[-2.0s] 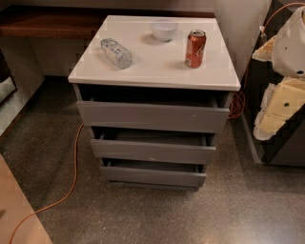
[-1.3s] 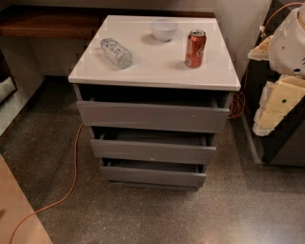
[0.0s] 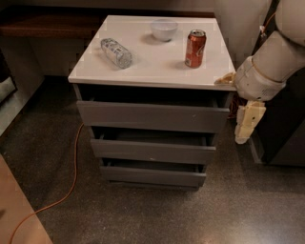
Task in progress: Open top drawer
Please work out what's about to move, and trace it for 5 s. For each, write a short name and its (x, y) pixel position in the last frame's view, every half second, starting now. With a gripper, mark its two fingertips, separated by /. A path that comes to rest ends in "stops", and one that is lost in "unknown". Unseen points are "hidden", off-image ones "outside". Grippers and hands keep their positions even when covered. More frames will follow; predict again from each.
gray drawer: (152, 112) (152, 112) (152, 112) (152, 112) (152, 112) (152, 112) (152, 112) (152, 112) (152, 113) (152, 118) (152, 122)
robot gripper: (215, 83)/(240, 142) (201, 95)/(222, 149) (199, 94)/(219, 149) (193, 96)/(210, 148) (183, 97)/(196, 144) (176, 98)/(186, 143) (170, 97)/(177, 142) (166, 99)/(170, 137) (164, 104)/(165, 129) (162, 112)/(164, 128) (162, 118)/(163, 132)

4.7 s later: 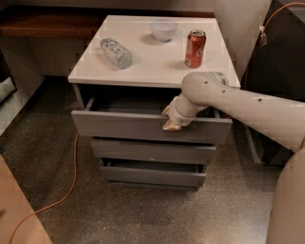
gray drawer: (152, 120) (152, 123) (151, 126) (151, 129) (151, 131) (151, 131) (151, 133) stops
robot gripper: (162, 114)/(163, 128) (162, 119)/(163, 134) (162, 125)/(163, 140) (163, 130)/(164, 146) (164, 132)/(165, 149) (165, 134)/(165, 151) (167, 136)/(167, 152) (168, 136)/(169, 159) (168, 129)/(170, 156) (167, 119)/(170, 144) (165, 110)/(170, 132)

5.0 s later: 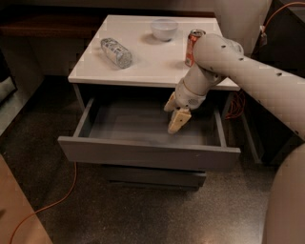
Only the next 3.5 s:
gray drawer: (150, 135) (150, 135) (150, 135) (150, 135) (150, 135) (150, 137) (149, 141) (149, 144)
robot gripper: (165, 110)/(170, 132) (164, 118)/(167, 133) (163, 127)/(164, 135) (161, 134)/(162, 137) (159, 137)/(161, 141) (158, 143)/(159, 146) (158, 149)/(159, 153) (158, 154)/(159, 158)

